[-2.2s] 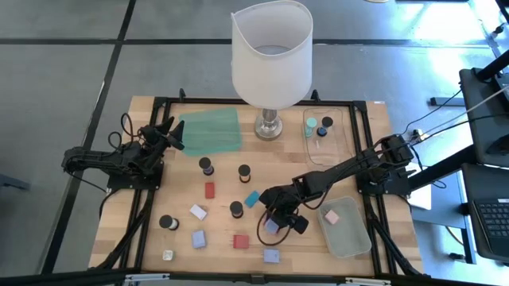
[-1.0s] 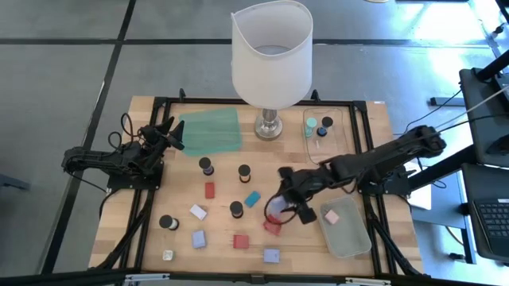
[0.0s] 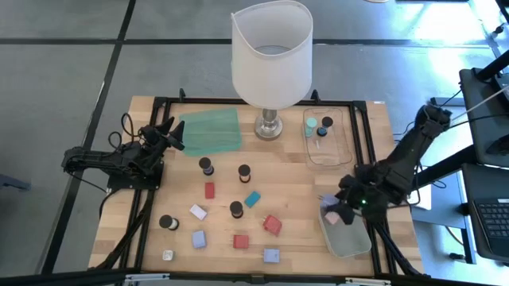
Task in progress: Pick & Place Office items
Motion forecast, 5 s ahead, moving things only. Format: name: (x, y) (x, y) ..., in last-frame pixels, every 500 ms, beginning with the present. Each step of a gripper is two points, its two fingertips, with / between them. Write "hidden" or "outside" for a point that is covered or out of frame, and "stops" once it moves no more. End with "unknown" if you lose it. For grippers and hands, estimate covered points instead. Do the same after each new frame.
lavender block: (330, 202) (341, 207) (343, 209) (343, 210) (342, 211) (343, 212) hidden hidden (344, 214) stops
robot's right gripper: (328, 208)/(332, 200) (340, 214)/(345, 208) (343, 218)/(348, 211) (339, 216)/(345, 208) (339, 217)/(345, 207) (335, 214)/(340, 203) (321, 198)/(327, 185) (296, 198)/(301, 186) (289, 219)/(295, 208) (277, 221)/(285, 204) (269, 229)/(279, 211)

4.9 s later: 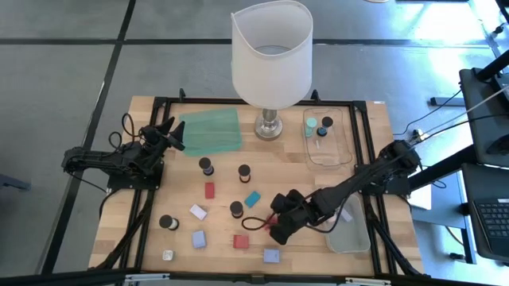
red block: (273, 223) (273, 223) (273, 223) (273, 223) (272, 223) (276, 217) (291, 198) (311, 195) (333, 203) (344, 213) (342, 222)
robot's right gripper: (269, 228)/(278, 210) (269, 231)/(278, 213) (268, 233)/(277, 215) (268, 230)/(276, 212) (268, 227)/(275, 213) (269, 225)/(274, 214) (281, 206)/(287, 195) (315, 192)/(323, 182) (337, 207)/(346, 199) (341, 220)/(350, 213) (337, 233)/(347, 228)

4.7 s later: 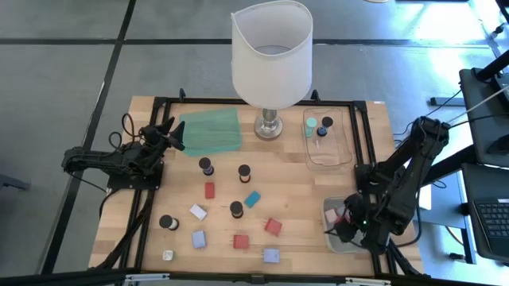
red block: (344, 218) (341, 225) (339, 227) (337, 229) (336, 231) (335, 232) (334, 233) hidden hidden (334, 234) (334, 234)
robot's right gripper: (339, 229)/(348, 223) (335, 233)/(346, 228) (334, 233)/(345, 228) (331, 233)/(341, 227) (329, 234)/(340, 228) (325, 235)/(341, 228) (327, 234)/(341, 223) (311, 216)/(320, 200) (291, 235)/(296, 216) (274, 241)/(280, 222) (271, 233)/(276, 212)

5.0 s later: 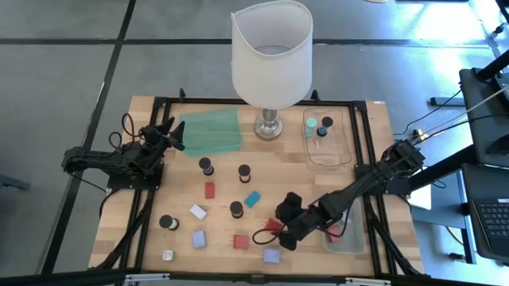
red block: (273, 227) (273, 227) (272, 227) (272, 226) (275, 222) (293, 212) (325, 206) (339, 211) (337, 216) (336, 217) (336, 222)
robot's right gripper: (271, 233)/(276, 212) (269, 234)/(273, 213) (269, 235)/(273, 214) (269, 234)/(272, 215) (271, 234)/(272, 223) (289, 215)/(292, 202) (326, 211)/(331, 200) (334, 218)/(340, 208) (332, 221)/(337, 212) (331, 223)/(338, 210) (338, 215)/(346, 200)

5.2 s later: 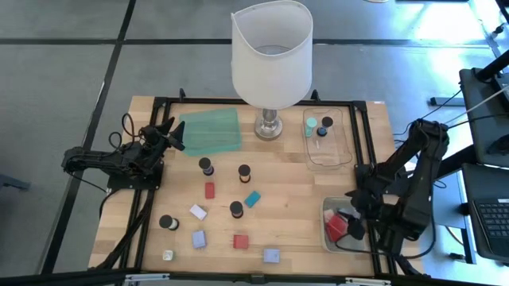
robot's left gripper: (175, 118)/(184, 122) (175, 118)/(184, 122) (174, 118)/(184, 121) (177, 120)/(181, 119) (185, 124)/(186, 123) (191, 129)/(189, 129) (201, 124)/(201, 128) (241, 136)/(244, 150) (253, 162)/(254, 178) (243, 168)/(242, 184) (243, 164)/(243, 179)
robot's right gripper: (338, 211)/(345, 194) (327, 195)/(336, 179) (317, 179)/(328, 166) (309, 168)/(322, 159) (306, 167)/(319, 158) (305, 165)/(319, 154) (304, 158)/(317, 144) (304, 155)/(317, 141) (304, 154)/(317, 140) (300, 151)/(315, 140) (300, 149)/(315, 139)

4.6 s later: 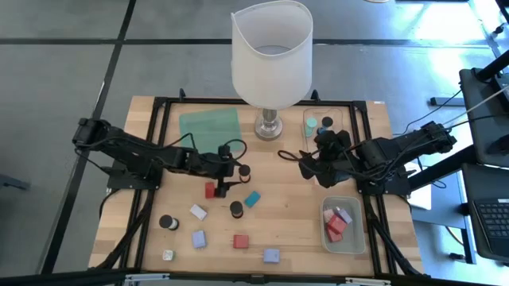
small bottle with black cap: (244, 173) (244, 175) (244, 177) (244, 177) (252, 167) (263, 154) (285, 157) stops
robot's left gripper: (243, 166)/(242, 182) (244, 162)/(244, 177) (247, 166)/(246, 181) (245, 166)/(246, 181) (245, 169)/(246, 181) (258, 149)/(261, 160) (286, 148)/(289, 159) (286, 151)/(289, 161) (287, 151)/(290, 163) (281, 143)/(285, 157) (213, 145)/(216, 161)

